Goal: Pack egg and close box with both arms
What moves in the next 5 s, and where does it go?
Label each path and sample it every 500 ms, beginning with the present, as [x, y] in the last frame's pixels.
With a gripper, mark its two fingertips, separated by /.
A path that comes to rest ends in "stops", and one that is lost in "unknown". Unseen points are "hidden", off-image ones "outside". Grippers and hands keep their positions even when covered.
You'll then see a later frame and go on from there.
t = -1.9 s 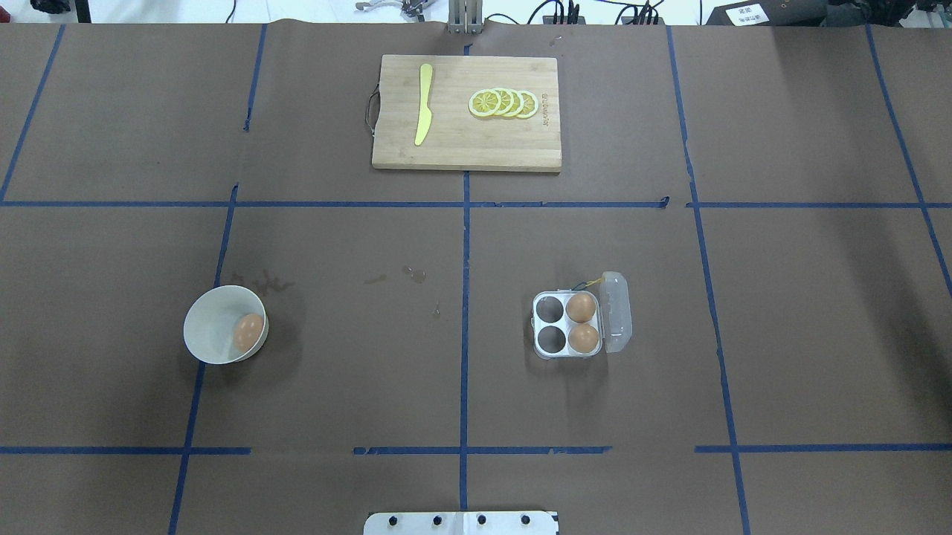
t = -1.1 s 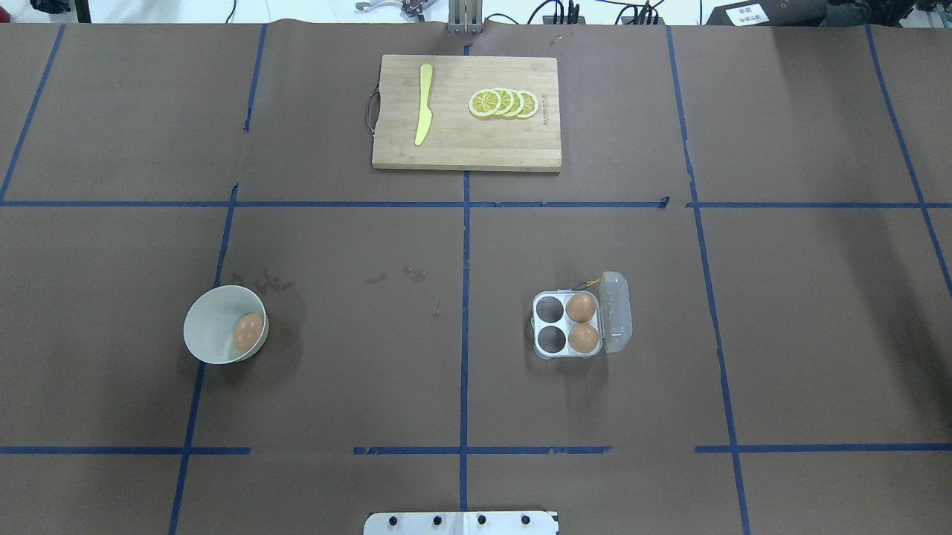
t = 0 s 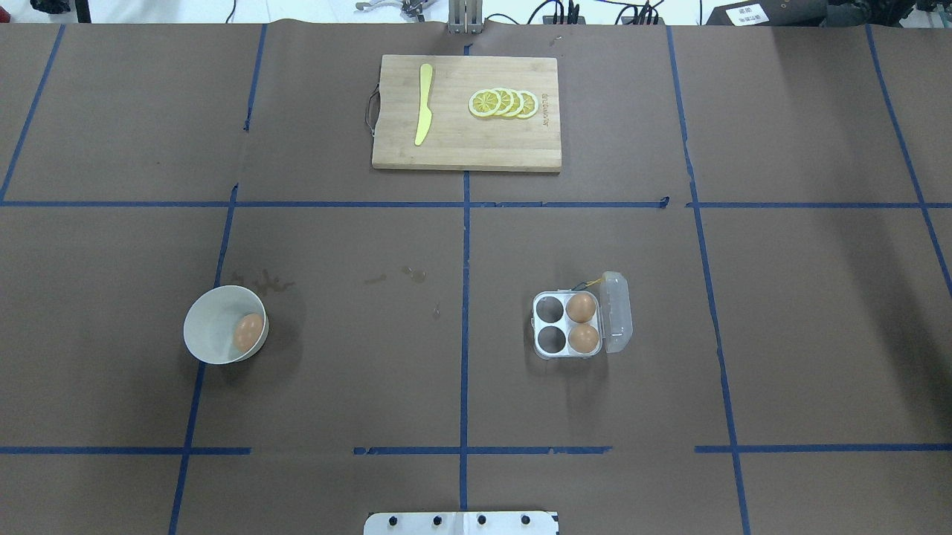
robot's left gripper: outside outside [74, 253]/[121, 261] [149, 292]/[190, 300] [188, 313]/[222, 317] [209, 320]/[243, 322] [214, 323]/[245, 325] [221, 328]/[252, 330] [224, 330]/[253, 332] [231, 333]/[260, 336] [235, 332]/[259, 334]

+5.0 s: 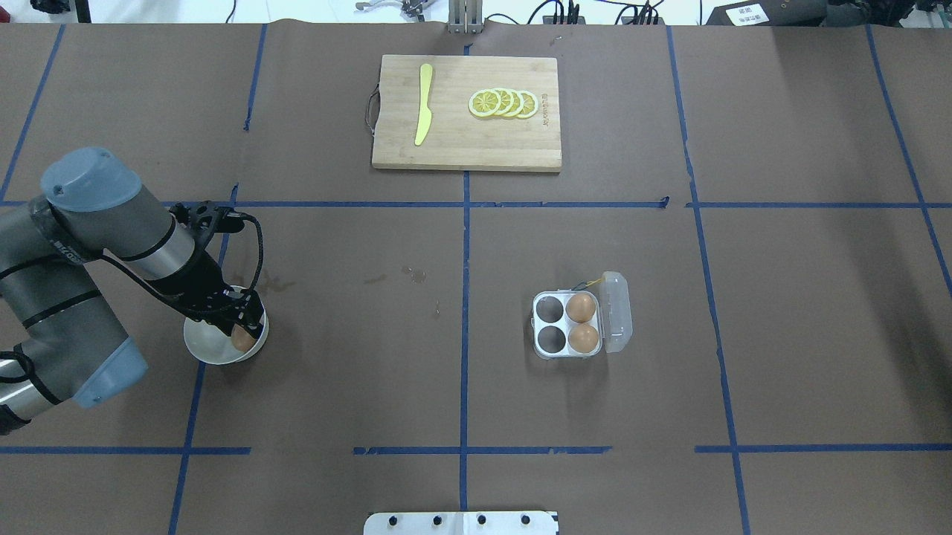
brown egg: [242, 336] [241, 336] [232, 298] [315, 285] [402, 280] [491, 297] [538, 311] [550, 322] [553, 331] stops
robot's left gripper: [235, 332]/[259, 334] [234, 332]/[257, 334] [224, 296]/[248, 297] [268, 258]/[292, 260] [394, 268]/[418, 276] [483, 290]/[507, 303] [523, 306]/[547, 321] [539, 308]/[563, 323] [544, 319]/[569, 333] [543, 320]/[570, 334] [532, 313]/[580, 339]

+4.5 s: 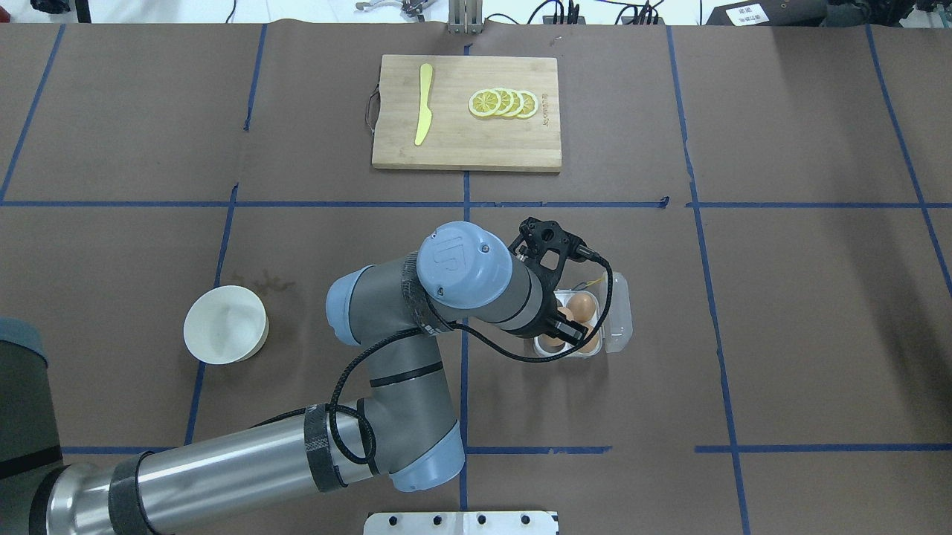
robot's left gripper: [544, 320]/[569, 334] [533, 314]/[579, 339] [523, 306]/[573, 333] [449, 271]/[500, 294] [296, 201]/[349, 218] [68, 142]/[120, 170] outside outside outside outside outside
robot's right gripper: outside outside outside [948, 207]/outside [947, 208]/outside outside outside outside outside outside outside

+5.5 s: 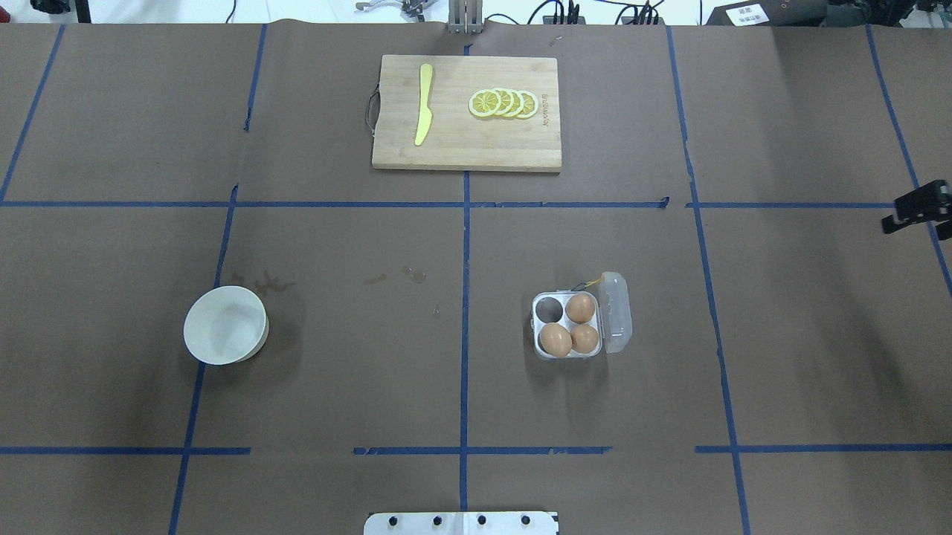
robot's right gripper: [884, 229]/[935, 235] [736, 266]/[744, 267] [620, 293]/[620, 293] [567, 286]/[567, 286] [732, 229]/[734, 230] [902, 203]/[943, 208] outside outside outside stops

